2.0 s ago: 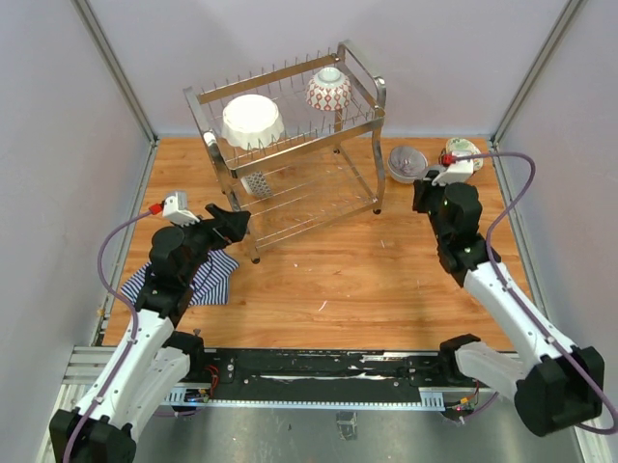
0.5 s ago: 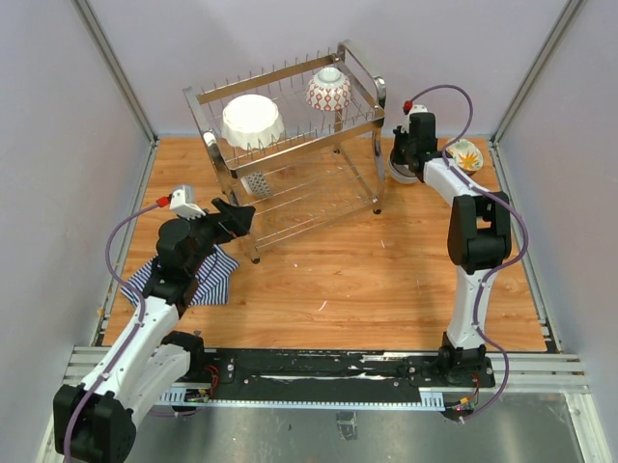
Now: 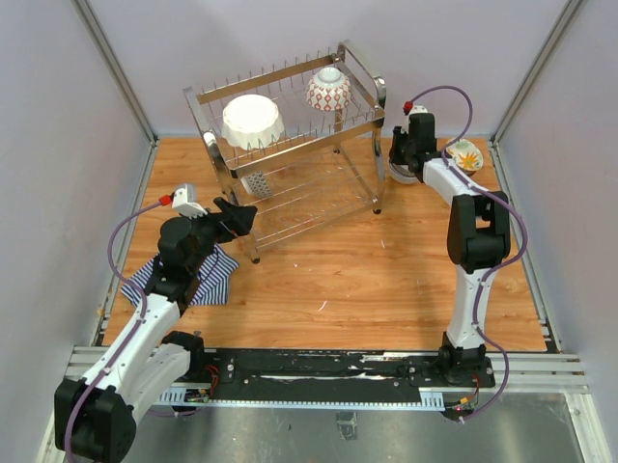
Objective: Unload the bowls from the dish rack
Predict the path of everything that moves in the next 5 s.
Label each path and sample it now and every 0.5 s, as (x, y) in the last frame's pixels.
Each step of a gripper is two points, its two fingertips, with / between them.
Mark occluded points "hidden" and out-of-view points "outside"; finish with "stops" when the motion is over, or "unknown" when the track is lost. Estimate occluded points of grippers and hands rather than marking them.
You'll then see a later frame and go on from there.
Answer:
robot's right gripper: (391, 154)/(397, 154) (395, 149)/(410, 150) (362, 175)/(376, 172) (299, 202)/(309, 197) (266, 185)/(275, 182) (256, 184)/(265, 181) (254, 180)/(259, 179) stops

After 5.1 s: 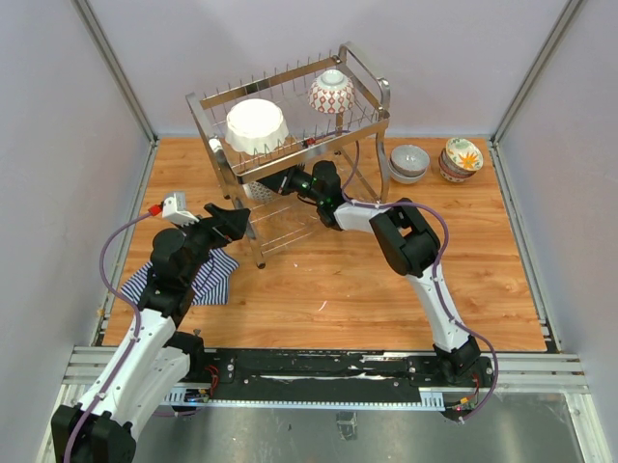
brown patterned bowl: (258, 187) (257, 186) (258, 179) (262, 182) (262, 195) (282, 201) (330, 201) (377, 200) (421, 182) (425, 155) (420, 147)
robot's right gripper: (257, 177)/(258, 177) (256, 174)/(257, 174) (256, 171)/(256, 171) (259, 169)/(260, 169) (257, 189)/(258, 189) (267, 203)/(267, 203) (297, 213)/(297, 213) (367, 198)/(368, 198) (417, 183)/(418, 183) (414, 136)/(416, 136) (405, 134)/(407, 134)

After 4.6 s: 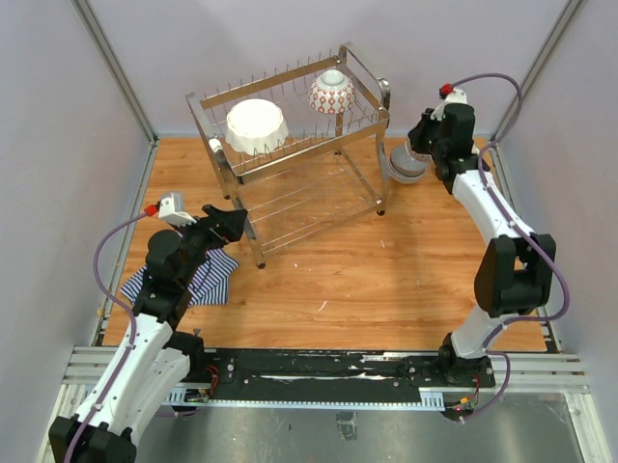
brown patterned bowl: (423, 147) (418, 147) (415, 152) stops
robot's left gripper: (219, 216)/(244, 209) (219, 217)/(244, 209) (221, 217)/(246, 208) (221, 216)/(247, 208) (221, 216)/(247, 208) (221, 216)/(247, 208) (225, 215)/(250, 206) (222, 211)/(248, 201) (212, 201)/(238, 189) (208, 194)/(233, 184) (204, 199)/(229, 191)
robot's right gripper: (412, 133)/(413, 133) (404, 135)/(405, 135) (401, 144)/(402, 144) (394, 149)/(395, 149) (389, 151)/(395, 151) (388, 146)/(398, 145) (386, 137)/(404, 136) (382, 151)/(401, 150) (374, 154)/(393, 152) (386, 143)/(410, 142) (401, 128)/(428, 127)

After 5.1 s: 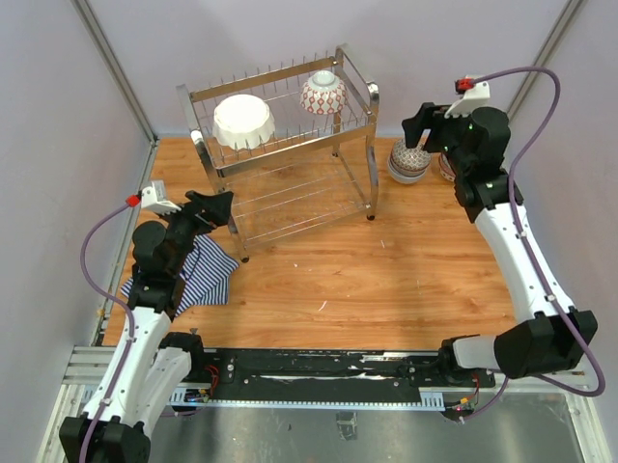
metal dish rack: (285, 151) (285, 151) (285, 151) (285, 151) (285, 151) (285, 151) (285, 151) (285, 151) (287, 152) (289, 155) (293, 164)
red and white patterned bowl: (323, 93) (323, 93) (323, 93) (323, 93) (323, 93) (323, 93) (323, 93) (324, 93) (325, 93) (328, 97) (333, 106)
robot's left gripper: (204, 199)/(229, 191) (204, 203)/(229, 195) (203, 205)/(228, 197) (204, 204)/(230, 196) (209, 201)/(233, 192) (214, 201)/(238, 192) (220, 199)/(241, 192) (223, 198)/(235, 194) (224, 198)/(232, 196) (227, 201)/(234, 199) (229, 210)/(236, 209)
robot's right gripper: (405, 121)/(433, 119) (366, 82)/(398, 67) (324, 80)/(353, 63) (340, 82)/(371, 67) (358, 95)/(387, 84) (357, 100)/(379, 92) (361, 99)/(377, 93) (361, 98)/(376, 93) (362, 98)/(377, 93) (365, 101)/(380, 97) (372, 114)/(387, 109)

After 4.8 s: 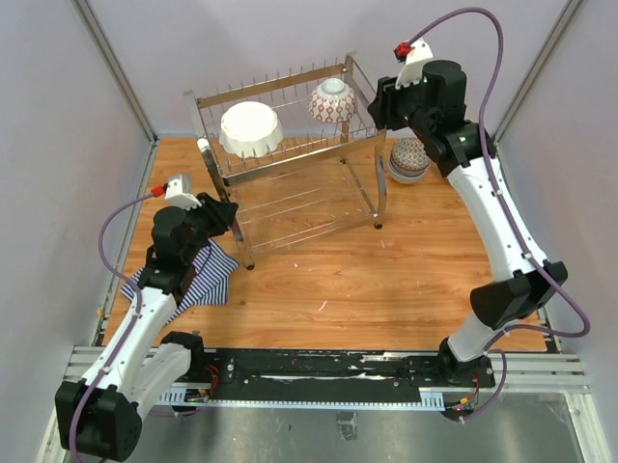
metal dish rack: (293, 159) (293, 174) (293, 186) stops
red and white patterned bowl: (332, 101) (334, 116) (335, 128) (335, 128) (335, 128) (335, 128) (335, 128) (335, 129) (332, 130) stops
robot's left gripper: (229, 205)/(236, 203) (227, 222)/(234, 220) (223, 234)/(230, 232) (218, 226)/(235, 223) (221, 223)/(242, 223) (222, 224)/(243, 225) stops
robot's right gripper: (369, 108)/(384, 103) (373, 126)/(389, 121) (373, 138)/(389, 133) (370, 121)/(398, 111) (347, 104)/(374, 91) (322, 113)/(346, 100) (321, 118)/(345, 106) (324, 114)/(342, 107) (319, 115)/(337, 107) (313, 118)/(330, 107) (307, 120)/(324, 107)

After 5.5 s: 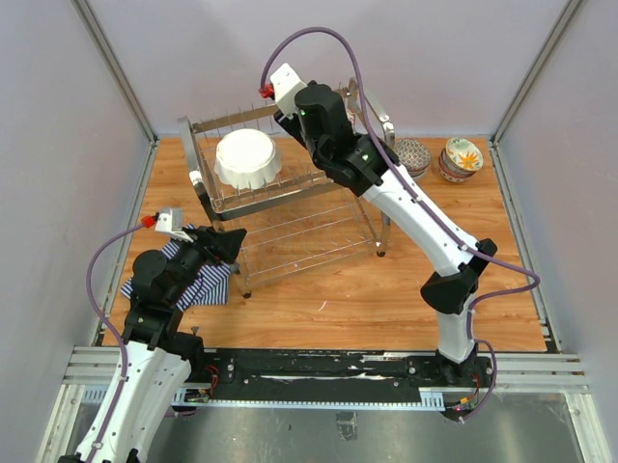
red and white patterned bowl: (330, 126) (331, 124) (305, 121) (303, 121) (301, 121) (300, 121) (304, 121) (303, 123) (302, 123) (301, 123) (325, 125)
robot's right gripper: (304, 121)/(320, 107) (301, 122)/(317, 108) (279, 125)/(288, 115) (278, 124)/(287, 114) (275, 126)/(284, 116) (269, 130)/(278, 120) (267, 132)/(277, 122) (263, 136)/(273, 126) (259, 140)/(269, 130) (255, 143)/(266, 132) (255, 128)/(269, 113)

